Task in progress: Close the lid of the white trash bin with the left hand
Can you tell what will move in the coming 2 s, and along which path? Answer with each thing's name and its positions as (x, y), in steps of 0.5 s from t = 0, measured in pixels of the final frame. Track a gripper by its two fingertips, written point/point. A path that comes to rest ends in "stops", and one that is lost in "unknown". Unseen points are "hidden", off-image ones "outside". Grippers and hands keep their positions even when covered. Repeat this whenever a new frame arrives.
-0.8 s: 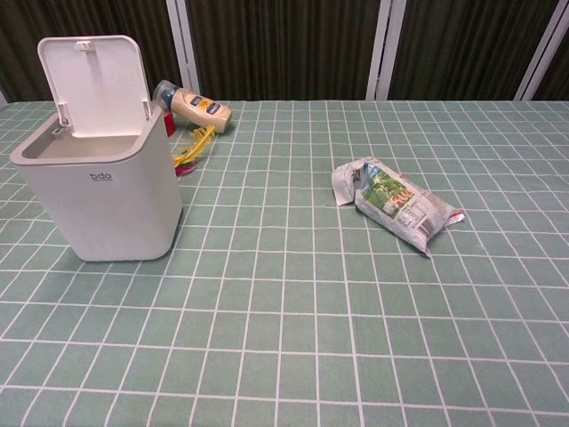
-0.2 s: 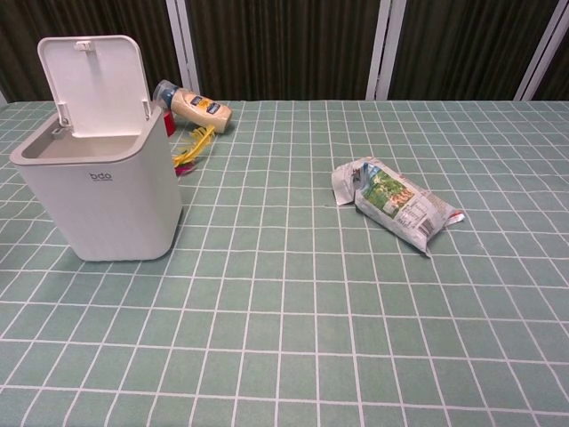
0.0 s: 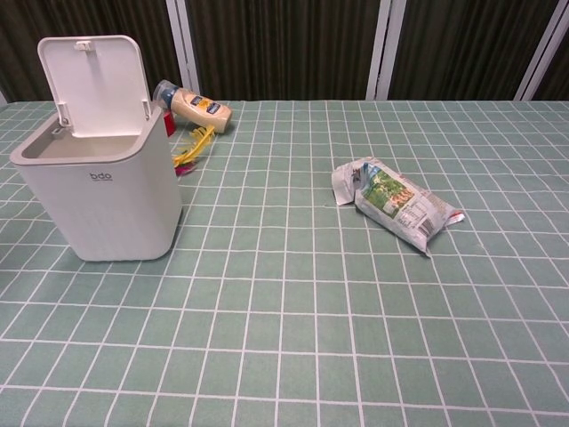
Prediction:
white trash bin lid: (96, 86) (96, 86) (87, 89) (88, 124) (90, 132)
left gripper: outside (83, 32)/(54, 51) (80, 46)/(45, 71) (73, 127)/(24, 146) (70, 86)/(14, 129)

